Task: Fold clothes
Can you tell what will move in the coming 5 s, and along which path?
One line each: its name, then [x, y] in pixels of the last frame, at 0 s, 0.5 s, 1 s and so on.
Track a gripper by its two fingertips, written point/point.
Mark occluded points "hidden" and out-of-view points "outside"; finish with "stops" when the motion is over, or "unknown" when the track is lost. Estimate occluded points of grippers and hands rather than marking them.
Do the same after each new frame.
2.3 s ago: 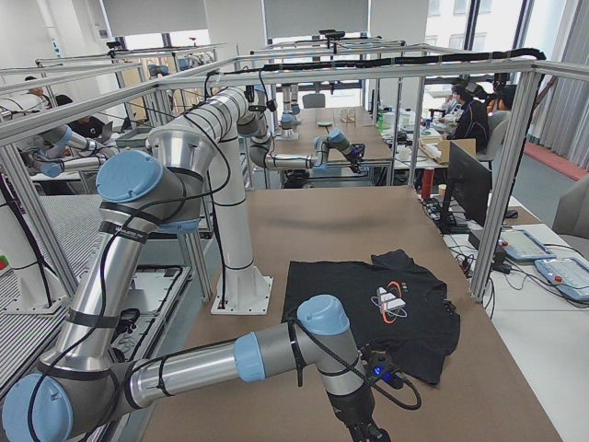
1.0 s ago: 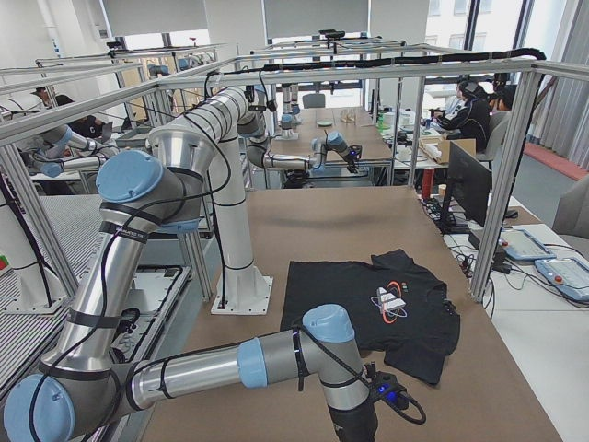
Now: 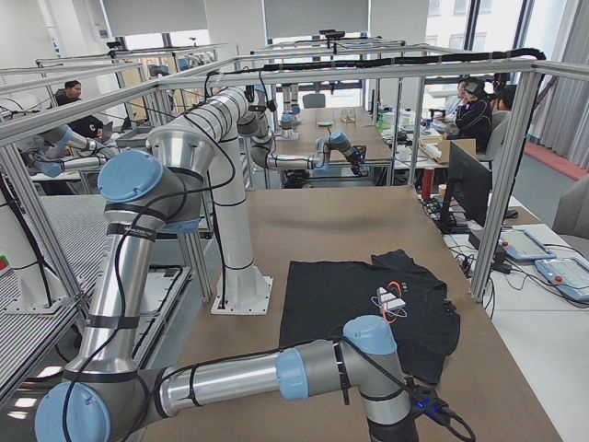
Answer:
left gripper: [355, 176]/[361, 174] [369, 188]/[375, 186] [384, 200]/[388, 198] [397, 211]/[402, 210] [405, 221]/[410, 219] [413, 231]/[418, 229] stops
right gripper: outside outside outside [457, 398]/[464, 392] [445, 392]/[452, 387] [433, 387]/[440, 382] [430, 385]/[435, 382] [427, 384]/[430, 381] [427, 363]/[430, 360] [428, 338]/[430, 336] [422, 321]/[425, 319]

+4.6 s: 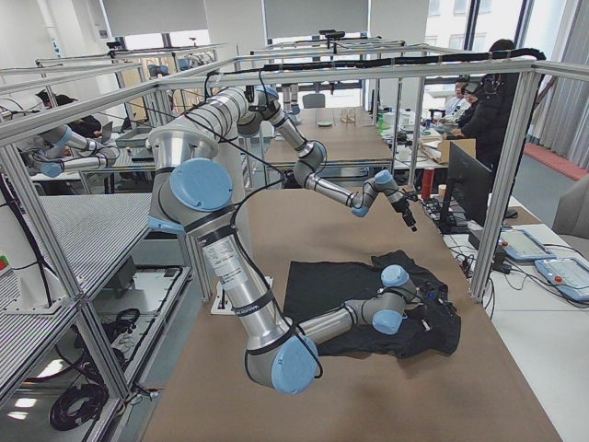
left gripper: [413, 232]/[418, 230] [413, 233]/[418, 231] [413, 233]/[418, 231] [412, 235]/[417, 232] [412, 236]/[416, 233] [409, 239]/[414, 236] [401, 246]/[406, 244] [396, 252]/[400, 250] stops
right gripper: [428, 331]/[430, 329] [420, 317]/[423, 315] [415, 309]/[418, 307] [415, 309]/[419, 307] [415, 310]/[420, 307] [415, 311]/[421, 308] [416, 315]/[422, 311] [417, 317]/[422, 314] stops

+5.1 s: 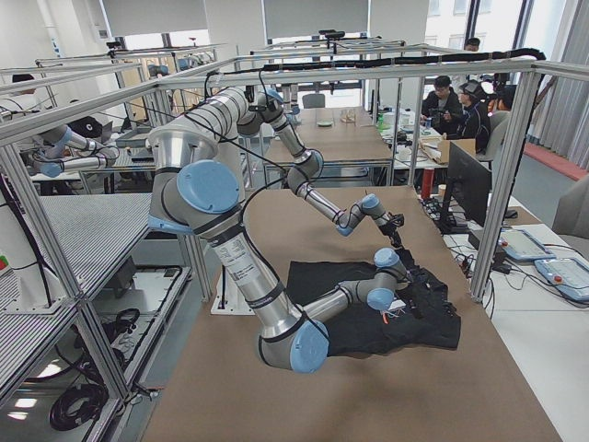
left gripper: [400, 250]/[402, 250] [398, 260]/[400, 259] [396, 269]/[398, 268] [403, 271]/[405, 270] [411, 273]/[413, 272] [415, 272]/[417, 271] [404, 260]/[407, 258] [393, 248]/[397, 246] [381, 239]/[386, 237] [368, 235]/[373, 234] [355, 232]/[360, 230]
right gripper: [416, 320]/[421, 317] [416, 321]/[421, 318] [416, 323]/[421, 320] [417, 325]/[422, 322] [417, 327]/[423, 324] [415, 328]/[422, 324] [404, 326]/[410, 322] [393, 323]/[399, 319] [373, 326]/[380, 323] [342, 339]/[349, 335] [311, 351]/[317, 347]

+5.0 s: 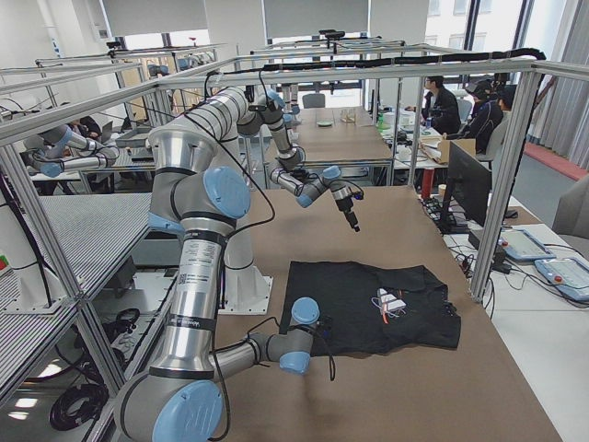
left gripper: [355, 232]/[360, 230] [352, 233]/[356, 231] [351, 232]/[356, 230] [349, 232]/[354, 230] [337, 236]/[342, 234] [315, 245]/[320, 243] [301, 254]/[306, 252] [296, 260]/[300, 258] [293, 263]/[297, 262] [294, 262]/[296, 261] [294, 257]/[295, 256]
right gripper: [311, 351]/[318, 347] [293, 355]/[299, 351] [289, 355]/[296, 351] [286, 355]/[292, 352] [285, 355]/[290, 352] [285, 355]/[288, 353] [286, 355]/[288, 353] [287, 355]/[288, 353] [287, 355]/[289, 353] [287, 353]/[289, 351] [286, 344]/[288, 342]

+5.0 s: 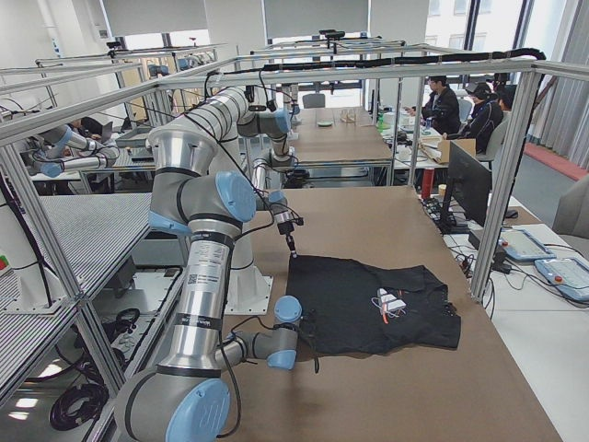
black T-shirt: [370, 306] [350, 300] [332, 295] [339, 296] [346, 296] [351, 297] [355, 298] [359, 300] [361, 304] stops
left gripper: [294, 257]/[295, 256] [284, 239]/[286, 239] [278, 224]/[280, 224] [295, 222]/[297, 221] [313, 220]/[314, 219] [329, 223]/[331, 222] [345, 229]/[347, 228] [359, 234]/[361, 233] [362, 237]/[364, 236] [364, 239]/[367, 238] [365, 238]/[369, 236]
right gripper: [286, 344]/[288, 343] [273, 317]/[275, 315] [264, 293]/[266, 291] [289, 295]/[291, 293] [314, 297]/[316, 295] [340, 309]/[342, 307] [367, 325]/[369, 323] [392, 339]/[394, 338] [399, 345]/[401, 343] [404, 350]/[407, 348] [394, 353]/[400, 349]

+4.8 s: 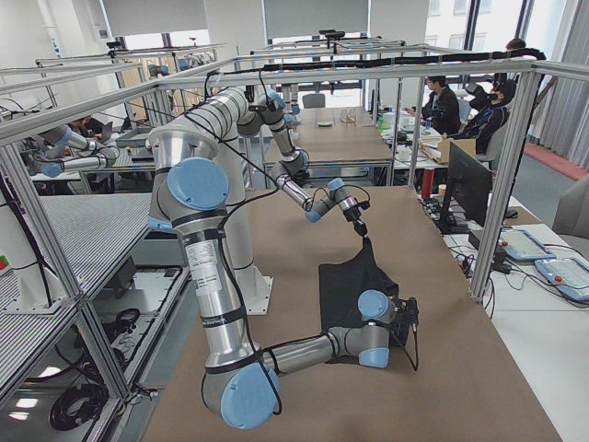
black T-shirt: [362, 307] [362, 308] [362, 310] [363, 312] [363, 312] [363, 312] [353, 308] [339, 304] [331, 302] stops
left gripper: [364, 239]/[367, 238] [367, 237]/[371, 235] [369, 236]/[374, 233] [371, 234]/[378, 230] [371, 234]/[378, 230] [371, 234]/[378, 230] [371, 234]/[379, 230] [372, 233]/[380, 229] [369, 236]/[377, 232] [358, 245]/[365, 242] [348, 253]/[353, 251]
right gripper: [403, 352]/[409, 348] [384, 354]/[390, 350] [365, 355]/[371, 352] [346, 357]/[352, 353] [335, 357]/[340, 354] [327, 355]/[330, 353] [309, 342]/[311, 341] [288, 327]/[289, 325] [284, 320]/[286, 318] [308, 328]/[313, 326] [333, 337]/[340, 333]

